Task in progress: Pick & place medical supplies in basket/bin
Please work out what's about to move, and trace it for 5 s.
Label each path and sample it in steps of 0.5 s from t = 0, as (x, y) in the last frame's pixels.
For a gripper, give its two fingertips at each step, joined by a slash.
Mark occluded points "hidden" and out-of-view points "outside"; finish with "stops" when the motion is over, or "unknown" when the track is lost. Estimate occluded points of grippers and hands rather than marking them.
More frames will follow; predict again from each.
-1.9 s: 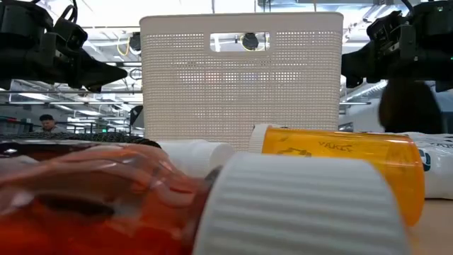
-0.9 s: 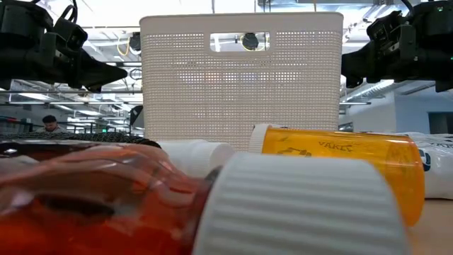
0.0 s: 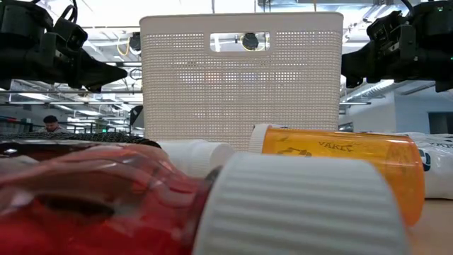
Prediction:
robot's right gripper: (330, 66)/(330, 66) (330, 66)/(330, 66) (330, 66)/(330, 66) (330, 66)/(330, 66) (330, 66)/(330, 66) (330, 66)/(330, 66) (330, 66)/(330, 66) (330, 66)/(330, 66) (343, 23)/(343, 23) outside outside

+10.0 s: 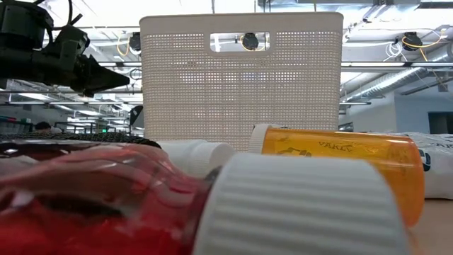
robot's right gripper: outside (240, 53)/(240, 54) (236, 108)/(235, 107) (242, 135)/(241, 134) (245, 135)/(243, 134) (245, 124)/(244, 122) (253, 13)/(252, 15) outside (331, 21)/(331, 21) (357, 27)/(357, 27) (359, 33)/(359, 33)

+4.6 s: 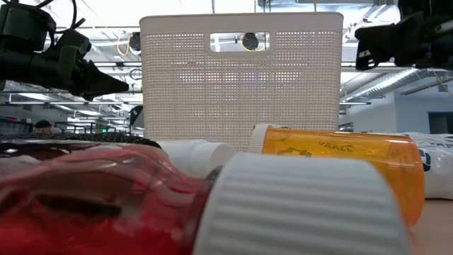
black mesh bandage roll: (84, 151) (84, 151) (84, 151) (84, 151) (84, 151) (84, 151) (84, 151) (82, 146) (80, 135) (73, 94) (65, 46)
robot's left gripper: (129, 87)/(129, 86) (129, 89)/(128, 88) (124, 57)/(123, 56) (124, 28)/(122, 27) outside (103, 1)/outside (92, 118)/outside (84, 192)/outside (42, 186)/(10, 187) (77, 10)/outside outside

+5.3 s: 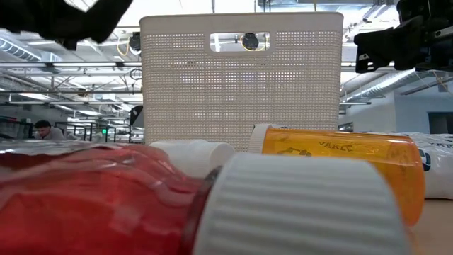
robot's left gripper: (110, 28)/(107, 24) (116, 29)/(116, 24) outside (236, 68)/(237, 66) (248, 121)/(248, 119) (240, 157)/(239, 158) (239, 156)/(238, 157) (243, 138)/(239, 140) (211, 33)/(204, 30) (166, 8)/(166, 8) (141, 51)/(141, 51)

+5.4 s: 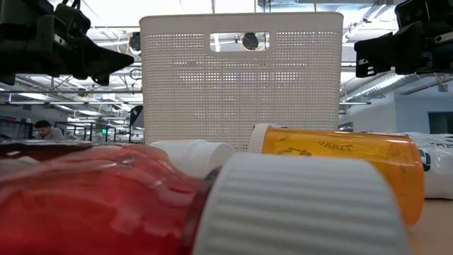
orange pill bottle with white cap: (338, 171) (338, 171) (338, 171) (338, 171) (338, 171) (338, 171) (338, 171) (339, 171) (340, 171) (313, 84) (292, 14)
robot's right gripper: (359, 46)/(359, 46) (356, 43)/(356, 43) outside outside outside outside (320, 0)/(308, 52) (337, 106)/(325, 120) (344, 173)/(331, 167) (334, 159)/(327, 157) outside

